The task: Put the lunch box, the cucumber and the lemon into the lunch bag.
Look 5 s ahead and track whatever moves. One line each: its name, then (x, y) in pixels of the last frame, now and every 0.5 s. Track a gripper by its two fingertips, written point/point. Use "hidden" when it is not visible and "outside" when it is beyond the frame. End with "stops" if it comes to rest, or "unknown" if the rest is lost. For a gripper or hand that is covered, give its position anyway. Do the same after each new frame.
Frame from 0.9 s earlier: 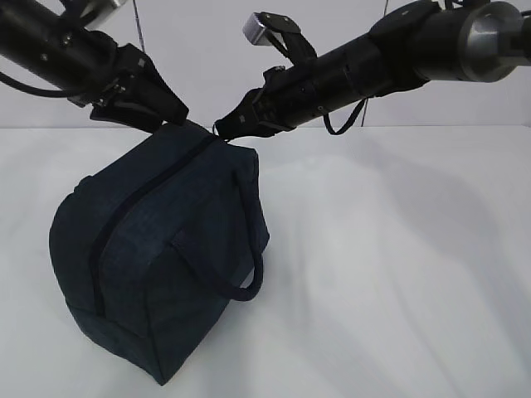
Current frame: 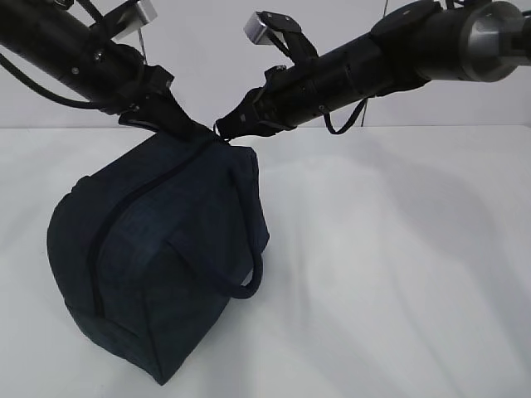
dark blue lunch bag: (158, 247) (159, 243) (156, 218) (156, 194) (163, 193) (170, 192) (176, 193) (175, 202) stops
robot's left gripper: (190, 134)/(192, 134) (195, 131)/(196, 131) (197, 109)/(198, 109) (194, 87)/(195, 87) (193, 79)/(194, 79) (193, 77)/(194, 77) (208, 89)/(210, 88) (206, 102)/(224, 98) (194, 98)/(223, 91) (60, 80)/(104, 82) outside
robot's right gripper: (225, 131)/(226, 131) (232, 129)/(232, 129) (243, 122)/(243, 122) (249, 118)/(249, 118) (247, 114)/(250, 114) (247, 78)/(265, 78) (265, 59)/(282, 57) (276, 55)/(294, 52) (313, 52)/(334, 46) (338, 59)/(373, 45) (491, 100)/outside

